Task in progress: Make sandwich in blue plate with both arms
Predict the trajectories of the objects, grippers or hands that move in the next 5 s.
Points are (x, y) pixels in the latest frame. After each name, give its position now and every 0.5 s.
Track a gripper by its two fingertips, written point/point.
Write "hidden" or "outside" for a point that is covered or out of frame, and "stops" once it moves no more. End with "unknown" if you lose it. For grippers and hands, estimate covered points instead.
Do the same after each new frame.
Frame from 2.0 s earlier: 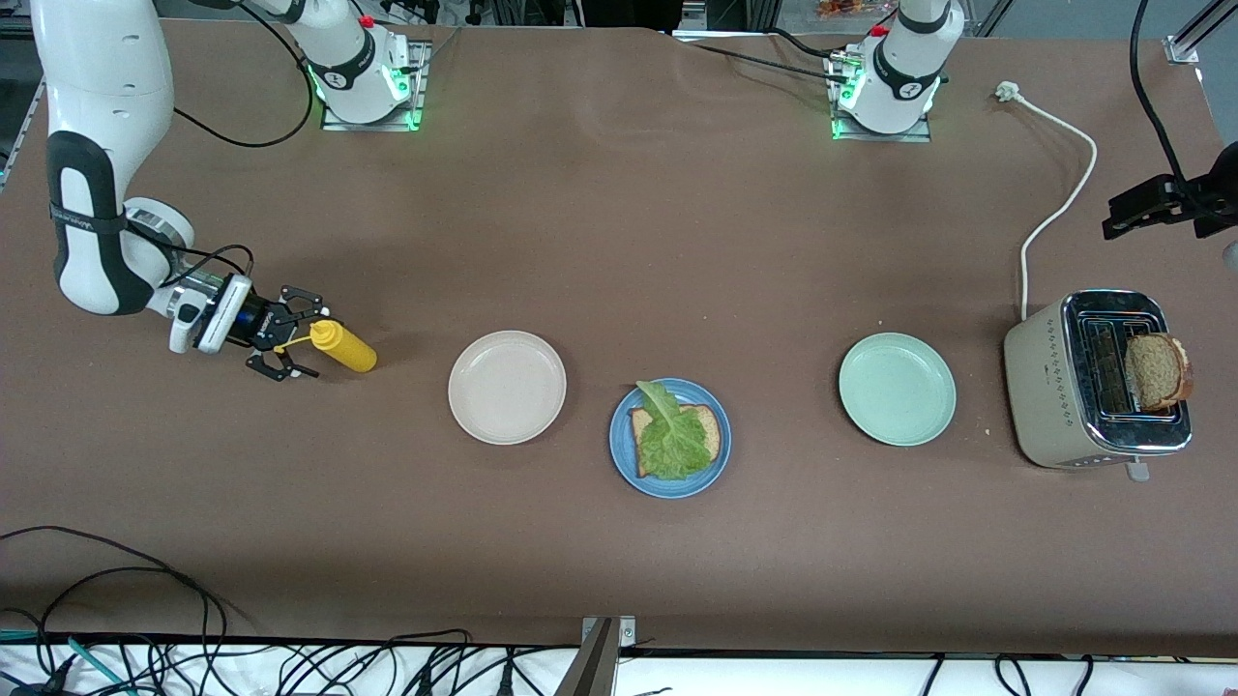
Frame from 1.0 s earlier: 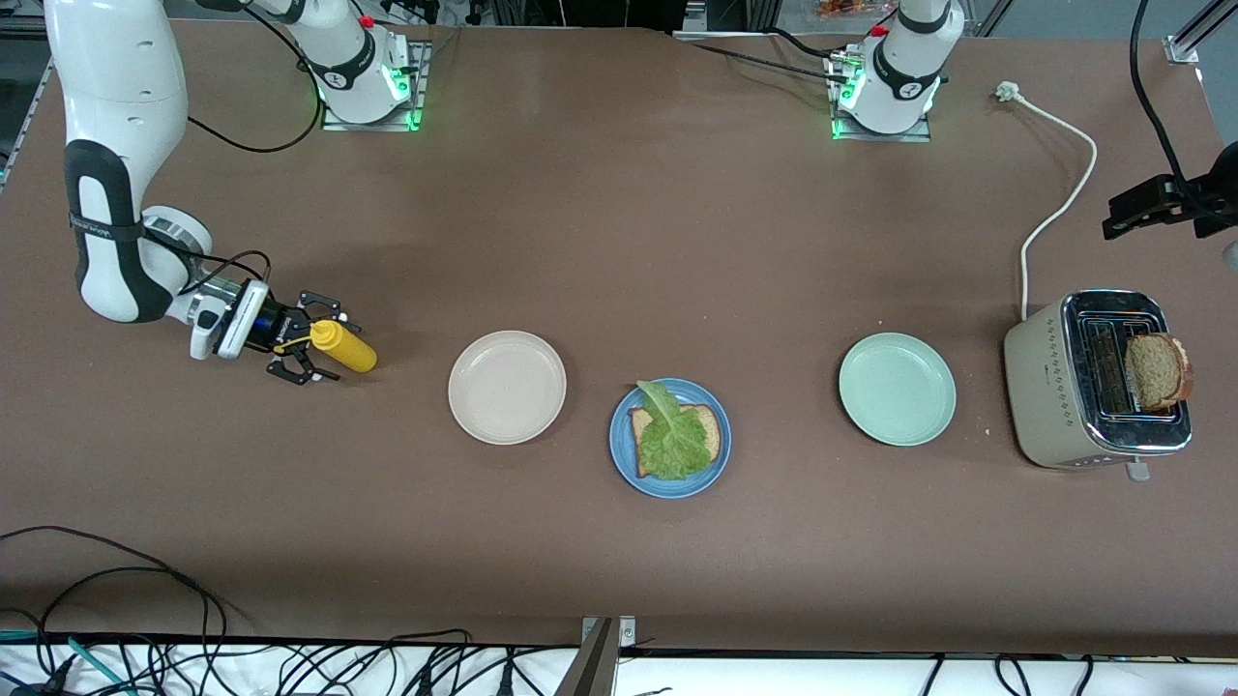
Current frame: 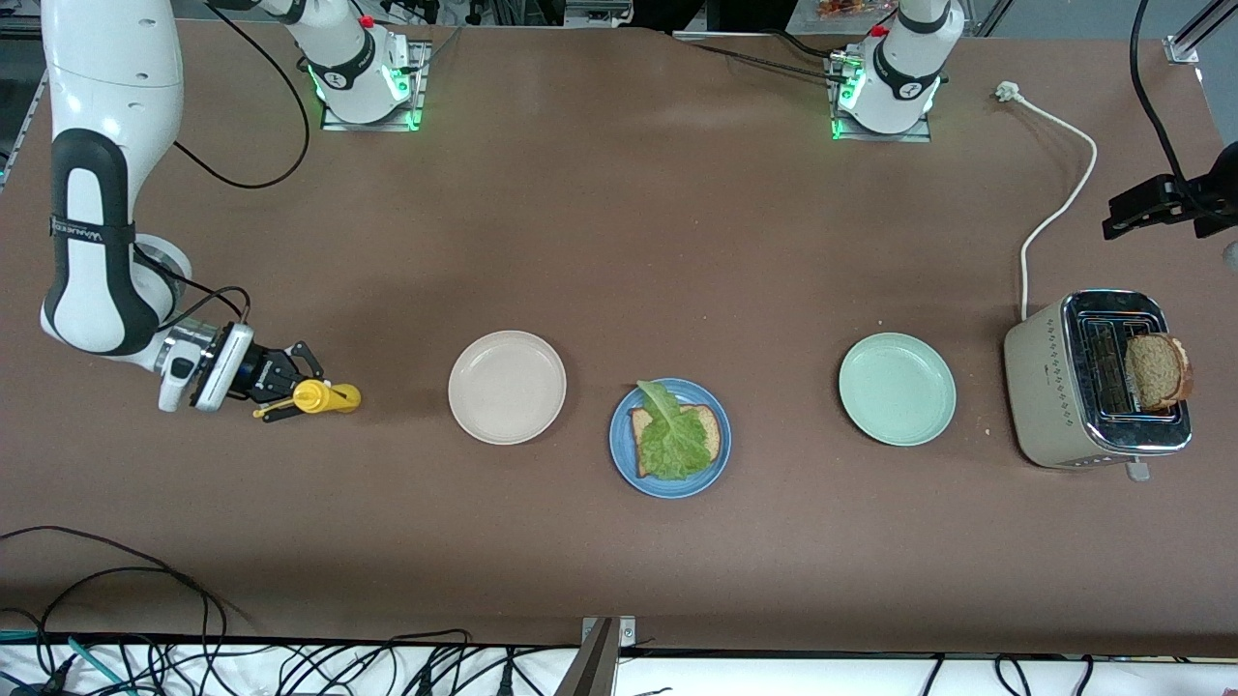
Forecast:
yellow mustard bottle: (325, 396) (355, 436) (441, 451) (507, 448) (525, 446) (540, 444) (555, 442) (569, 439) (575, 439) stops
robot's left gripper: (1108, 230)/(1193, 229) (1108, 230)/(1193, 229) (1083, 230)/(1168, 232) stops
robot's right gripper: (344, 401)/(346, 397) (374, 440)/(376, 436) (437, 464)/(441, 460) (513, 453)/(516, 450) (512, 460)/(514, 456) (535, 459)/(536, 456) (559, 452)/(560, 448) (564, 449)/(566, 445) (565, 452)/(567, 449) (560, 450)/(562, 447) (569, 442)/(570, 439)

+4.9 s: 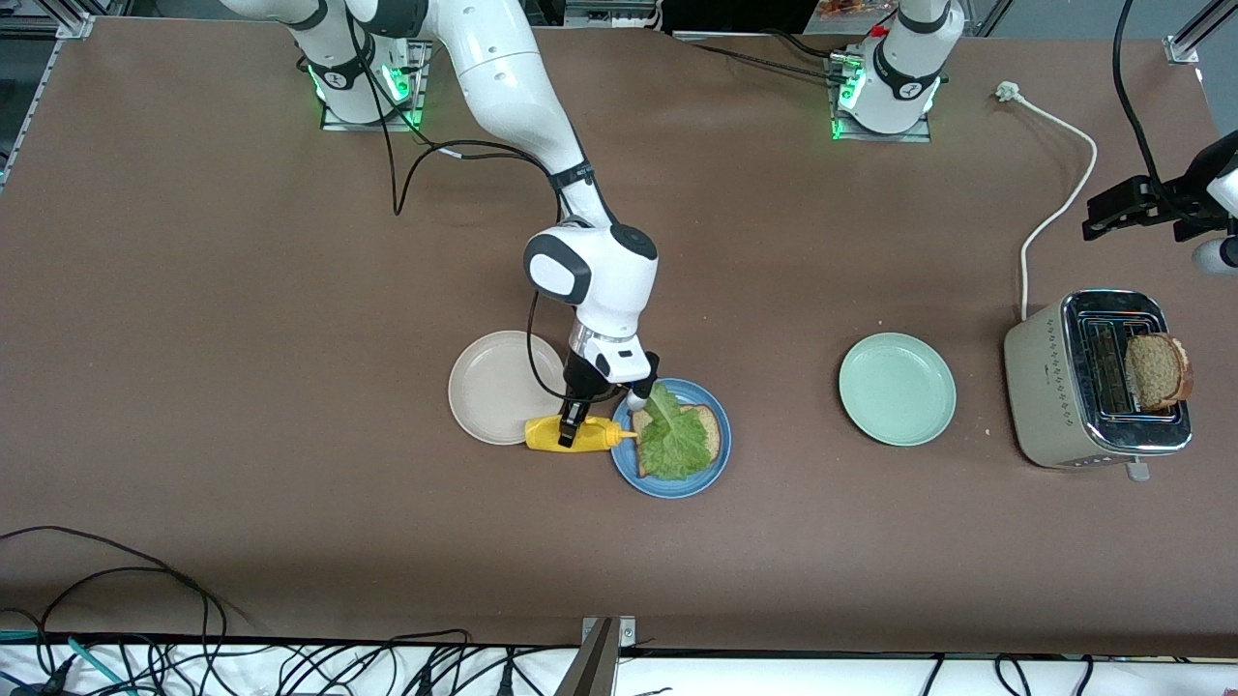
yellow mustard bottle: (576, 433) (583, 428) (584, 429) (577, 411) (484, 373) (368, 358) (319, 367) (270, 377) (256, 383) (260, 386) (278, 388)
robot's left gripper: (1088, 232)/(1173, 233) (1088, 254)/(1168, 252) (1105, 278)/(1178, 271) (1122, 319)/(1196, 316) (1163, 344)/(1236, 349) (1153, 355)/(1222, 362) (1158, 357)/(1226, 363) (1155, 357)/(1218, 363) (1164, 361)/(1203, 364) (1178, 363)/(1184, 364) (1180, 364)/(1185, 365)
robot's right gripper: (565, 444)/(566, 441) (575, 438)/(576, 436) (573, 440)/(574, 438) (566, 424)/(567, 422) (475, 384)/(477, 381) (358, 359)/(361, 357) (326, 364)/(330, 362) (277, 375)/(280, 373) (269, 385)/(272, 383) (277, 388)/(279, 385) (282, 392)/(284, 390)

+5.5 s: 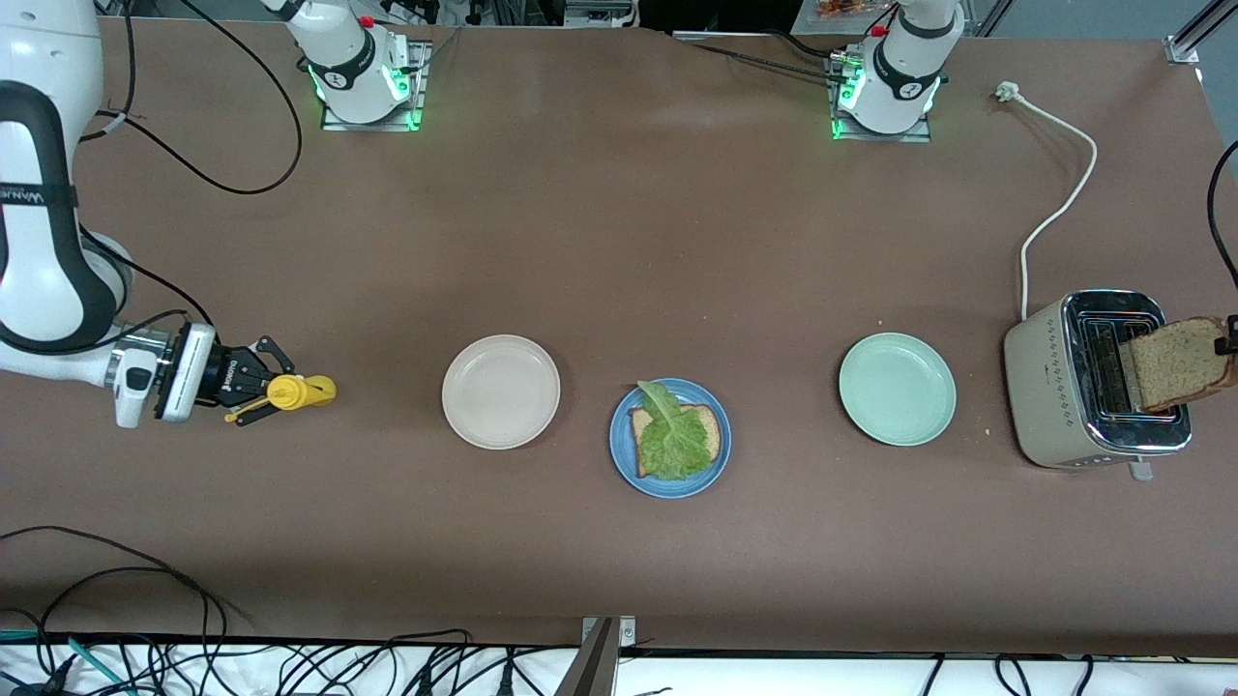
yellow mustard bottle: (300, 391) (313, 389) (326, 387) (335, 387) stops
slice of brown bread: (1180, 363) (1174, 357) (1167, 351) (1128, 352) (1010, 355) (876, 360) (760, 375) (689, 397) (672, 411) stops
robot's left gripper: (1221, 347)/(1227, 347) outside (1233, 319)/outside (1174, 332)/(1179, 334) (1047, 338)/(1052, 339) (913, 346)/(916, 347) (782, 365)/(784, 366) (712, 383)/(714, 383) (697, 402)/(699, 402) (707, 410)/(712, 411) (726, 416)/(750, 426)
robot's right gripper: (320, 394)/(320, 391) (338, 392)/(338, 390) (348, 388)/(349, 386) (353, 390)/(354, 382) (350, 402)/(355, 373) (321, 417)/(333, 366) (274, 416)/(290, 366) (200, 410)/(222, 357) (165, 375)/(209, 327) (169, 341)/(234, 311) (154, 327)/(227, 312)

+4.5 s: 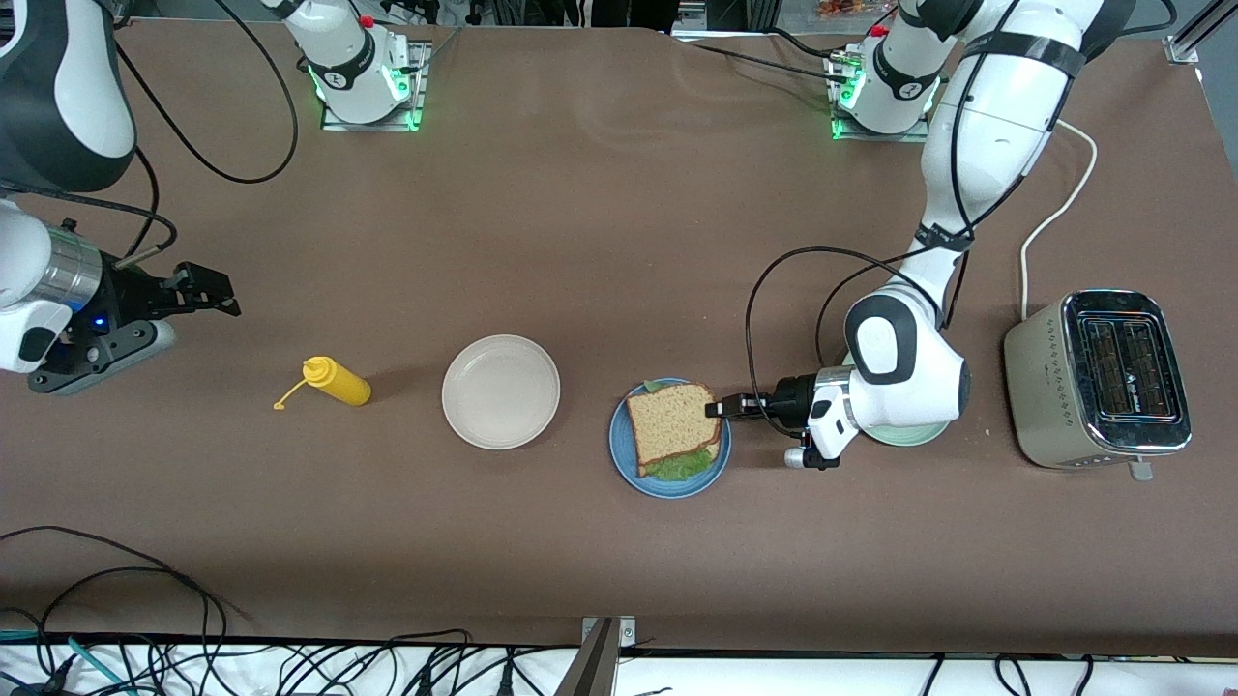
robot's left gripper: (706, 410)/(712, 411) (725, 416)/(748, 425) (737, 419)/(763, 430) (798, 381)/(833, 398) (908, 308)/(960, 331) (984, 244)/(1054, 266) (1042, 182)/(1122, 199) (1038, 199)/(1118, 205) (1043, 213)/(1124, 212) (1049, 213)/(1130, 211) (1060, 212)/(1143, 209)
robot's right gripper: (169, 341)/(233, 311) (154, 327)/(227, 312) (141, 326)/(217, 312) (92, 314)/(174, 305) (24, 299)/(112, 297) (40, 301)/(126, 303) (42, 304)/(127, 305) (51, 308)/(135, 308) (58, 308)/(141, 309) (63, 310)/(144, 311) (77, 311)/(156, 314)

